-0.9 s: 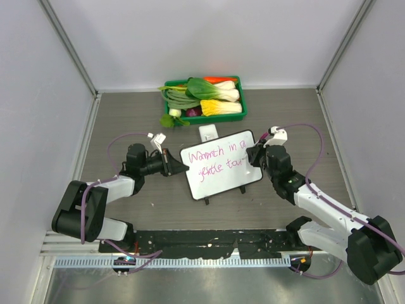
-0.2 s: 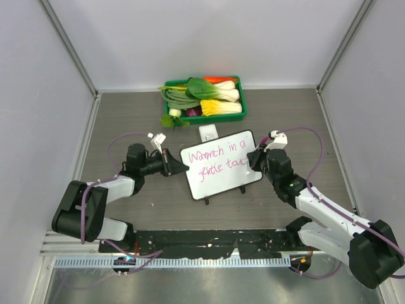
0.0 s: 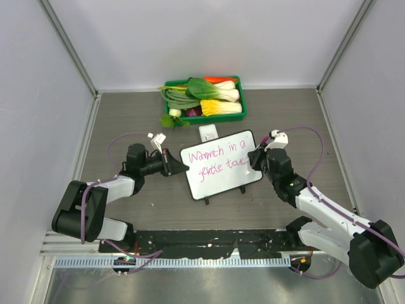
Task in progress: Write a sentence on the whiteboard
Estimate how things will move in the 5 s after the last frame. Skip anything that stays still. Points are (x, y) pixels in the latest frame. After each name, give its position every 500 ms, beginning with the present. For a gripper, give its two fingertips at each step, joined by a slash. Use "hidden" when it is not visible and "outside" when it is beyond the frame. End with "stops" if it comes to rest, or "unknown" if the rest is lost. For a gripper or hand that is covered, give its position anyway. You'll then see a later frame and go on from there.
pink marker pen: (257, 149) (259, 142) (256, 141) (257, 143) (259, 149) (258, 146) (259, 145) (260, 147) (263, 147) stops
robot's right gripper: (250, 154)/(252, 154) (253, 145)/(255, 145) (251, 145)/(253, 145) (251, 146)/(253, 147) (252, 153)/(254, 154) (252, 150)/(254, 150) (253, 148)/(255, 148) (254, 151)/(256, 152) (255, 153)/(257, 153) (256, 153)/(258, 153) (259, 151)/(261, 151)

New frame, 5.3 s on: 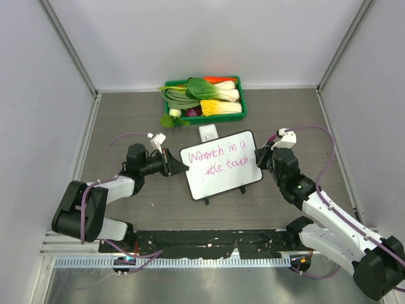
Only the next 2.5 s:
pink marker pen: (265, 147) (261, 156) (260, 175) (257, 187) (253, 187) (253, 187)
robot's left gripper: (187, 167)/(188, 167) (174, 160)/(186, 162) (167, 156)/(180, 156) (160, 148)/(174, 142) (160, 148)/(174, 142) (153, 147)/(169, 141)
robot's right gripper: (257, 151)/(259, 151) (254, 160)/(255, 160) (251, 175)/(253, 175) (251, 195)/(254, 196) (245, 184)/(258, 191) (248, 155)/(268, 159)

